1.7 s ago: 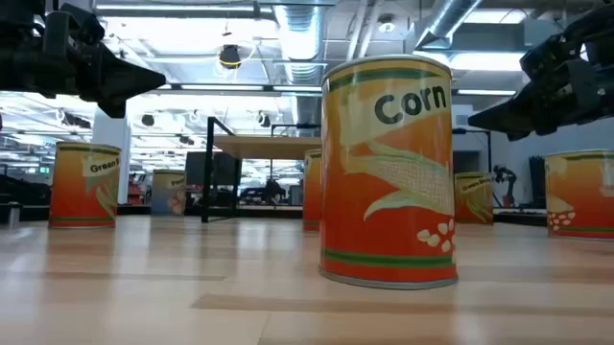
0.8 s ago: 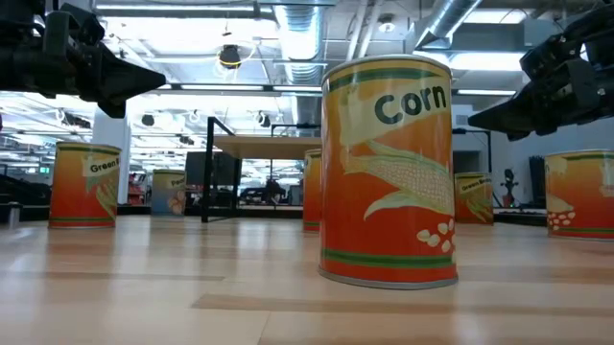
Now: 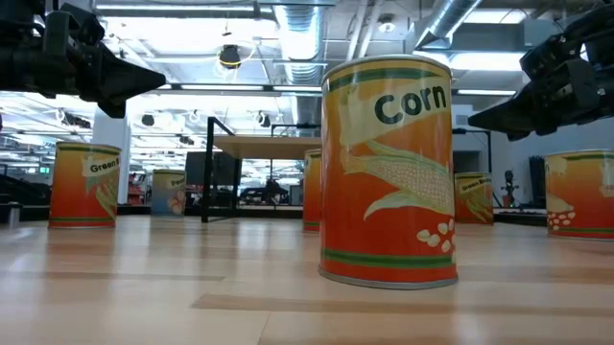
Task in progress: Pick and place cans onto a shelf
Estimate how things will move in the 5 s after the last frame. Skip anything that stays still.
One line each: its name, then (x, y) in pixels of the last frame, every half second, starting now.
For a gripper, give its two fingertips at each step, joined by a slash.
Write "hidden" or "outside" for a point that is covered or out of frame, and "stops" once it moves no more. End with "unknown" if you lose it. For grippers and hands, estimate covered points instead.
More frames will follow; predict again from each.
green beans can: (85, 185) (85, 185) (85, 185) (85, 185) (85, 185) (86, 185) (90, 181) (121, 159) (198, 134) (274, 109) (269, 118)
robot's left gripper: (164, 81)/(164, 81) (164, 71)/(164, 71) (169, 1)/(169, 1) (144, 85)/(144, 85) (95, 121)/(95, 119) (105, 144)/(106, 142) (104, 153)/(103, 153) (134, 79)/(134, 79) (262, 42)/(262, 42) (268, 84)/(268, 84) (267, 97)/(267, 97)

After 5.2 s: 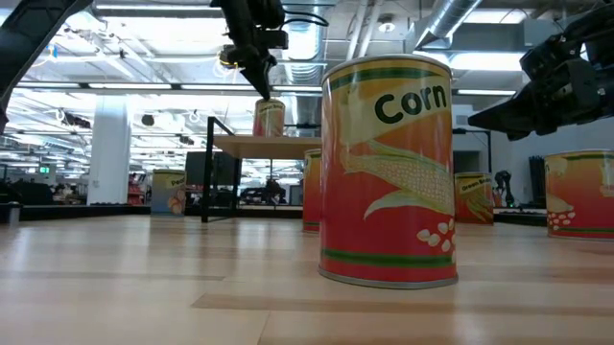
robot's left gripper: (267, 99)/(267, 99) (270, 105)/(270, 105) (267, 107)/(267, 107) (266, 106)/(265, 106) (266, 78)/(265, 77) (275, 55)/(275, 55) (275, 57)/(275, 57) (253, 35)/(253, 35) (252, 39)/(252, 39) (254, 48)/(254, 48) (259, 62)/(259, 62)
robot's right gripper: (470, 125)/(469, 125) (470, 124)/(469, 125) (470, 124)/(469, 125) (470, 124)/(469, 125) (470, 124)/(469, 125) (470, 125)/(469, 125) (470, 124)/(469, 125) (470, 124)/(469, 125) (467, 97)/(466, 99) (461, 62)/(461, 63) (451, 70)/(451, 70)

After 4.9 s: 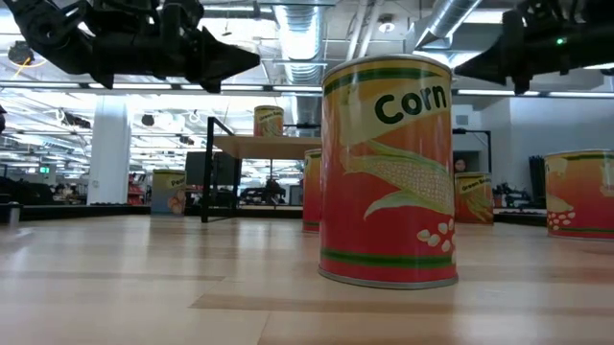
corn can: (587, 195) (587, 195) (587, 195) (587, 195) (587, 195) (595, 195) (585, 196) (460, 117) (378, 105) (312, 100) (314, 120)
robot's left gripper: (259, 59)/(259, 59) (252, 59)/(252, 59) (250, 58)/(250, 58) (251, 63)/(251, 63) (252, 80)/(252, 80) (251, 85)/(251, 85) (251, 85)/(251, 85) (252, 84)/(252, 84) (254, 75)/(254, 75) stops
robot's right gripper: (453, 68)/(453, 68) (465, 75)/(465, 75) (544, 93)/(544, 95) (562, 138)/(575, 134) (541, 155)/(560, 152) (555, 168)/(577, 161) (553, 162)/(554, 162) (448, 74)/(448, 75) (336, 30)/(336, 30) (318, 84)/(318, 84) (318, 100)/(318, 100)

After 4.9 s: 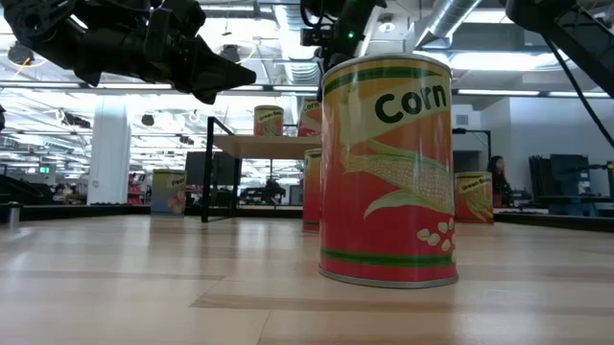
robot's left gripper: (254, 77)/(254, 77) (254, 77)/(254, 77) (254, 77)/(254, 77) (254, 77)/(254, 77) (254, 78)/(254, 78) (253, 82)/(253, 82) (242, 84)/(242, 84) (251, 77)/(251, 77) (186, 69)/(186, 69) (170, 133)/(170, 133) (168, 171)/(170, 173)
robot's right gripper: (319, 101)/(319, 100) (317, 100)/(317, 99) (316, 100)/(315, 99) (313, 100)/(312, 98) (318, 66)/(318, 65) (309, 33)/(309, 33) (297, 38)/(297, 38) (387, 19)/(387, 19) (422, 31)/(422, 31) stops

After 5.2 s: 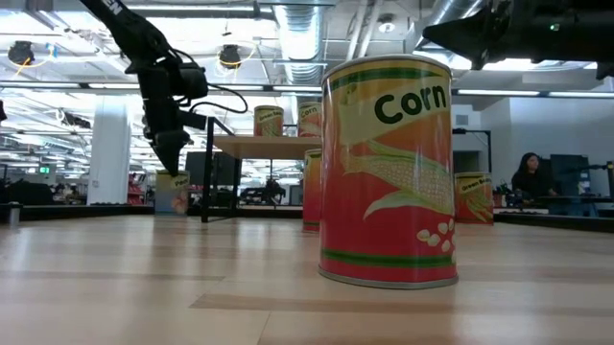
blue and yellow can: (172, 193) (162, 177) (153, 160) (202, 126) (266, 86) (304, 62) hidden hidden hidden hidden hidden
robot's left gripper: (171, 174)/(173, 176) (174, 175)/(175, 175) (159, 146)/(159, 146) (137, 76)/(137, 76) (211, 26)/(211, 26) (322, 42)/(322, 42) (338, 88)/(338, 88) (344, 86)/(344, 86) (343, 33)/(343, 33) (317, 27)/(317, 27) (244, 44)/(244, 44)
robot's right gripper: (424, 31)/(424, 32) (424, 32)/(424, 33) (424, 32)/(424, 33) (424, 32)/(424, 33) (424, 32)/(424, 33) (424, 36)/(424, 36) (423, 46)/(423, 46) (423, 48)/(423, 48) (423, 49)/(423, 49) (423, 52)/(423, 53) (403, 51)/(403, 51)

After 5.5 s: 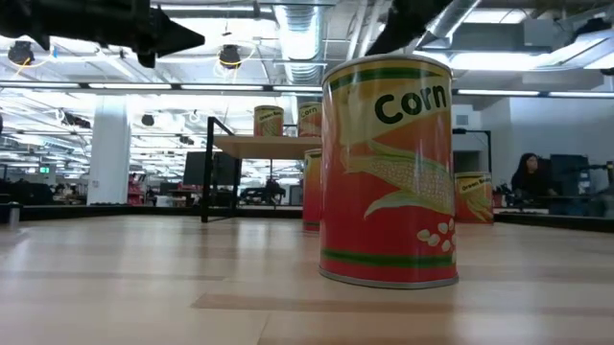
robot's left gripper: (205, 41)/(205, 41) (206, 54)/(206, 54) (206, 57)/(206, 57) stops
robot's right gripper: (364, 58)/(364, 58) (353, 82)/(351, 81) (352, 94)/(351, 93) (351, 92)/(351, 92) (358, 102)/(358, 102) (355, 102)/(355, 102) (354, 102)/(354, 101) (324, 67)/(324, 67) (303, 112)/(303, 112) (308, 120)/(308, 120) (299, 89)/(299, 89)

